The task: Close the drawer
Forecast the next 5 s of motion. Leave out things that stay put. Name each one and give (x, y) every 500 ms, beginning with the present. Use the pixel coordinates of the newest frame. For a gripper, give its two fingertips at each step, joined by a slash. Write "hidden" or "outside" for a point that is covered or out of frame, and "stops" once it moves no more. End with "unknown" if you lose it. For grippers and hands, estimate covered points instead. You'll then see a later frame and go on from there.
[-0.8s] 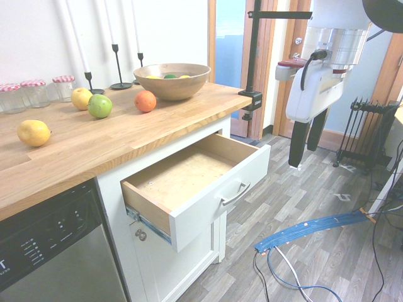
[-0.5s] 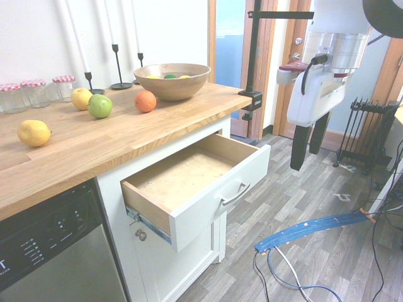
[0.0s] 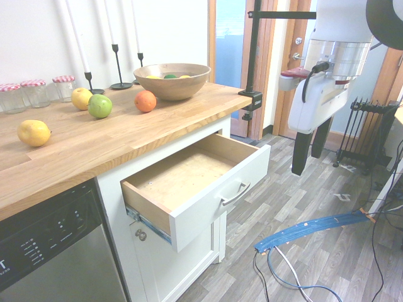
white wooden drawer with metal handle: (198, 184) (198, 184) (198, 184) (198, 184) (198, 184) (198, 184) (198, 184) (198, 184) (198, 184) (192, 182) (185, 178)
white robot gripper with black fingers: (297, 174)/(315, 157) (288, 188)/(307, 172) (277, 202)/(296, 186) (256, 209)/(274, 193) (253, 222)/(269, 206) (251, 221)/(265, 207) (249, 217)/(260, 208) (247, 213)/(254, 208) (246, 209)/(249, 208) (235, 206)/(238, 205) (225, 199)/(228, 198)

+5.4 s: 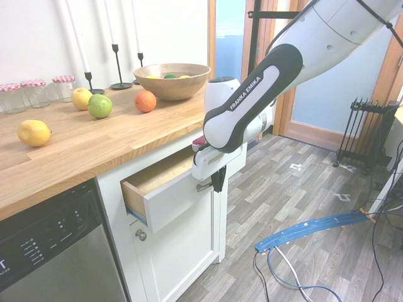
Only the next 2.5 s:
white wooden drawer with metal handle: (179, 176) (173, 173) (168, 170) stops
white robot gripper with black fingers: (217, 192)/(220, 191) (208, 188)/(211, 187) (200, 185)/(203, 184) (198, 185)/(202, 183) (198, 186)/(206, 182) (207, 187)/(219, 179)

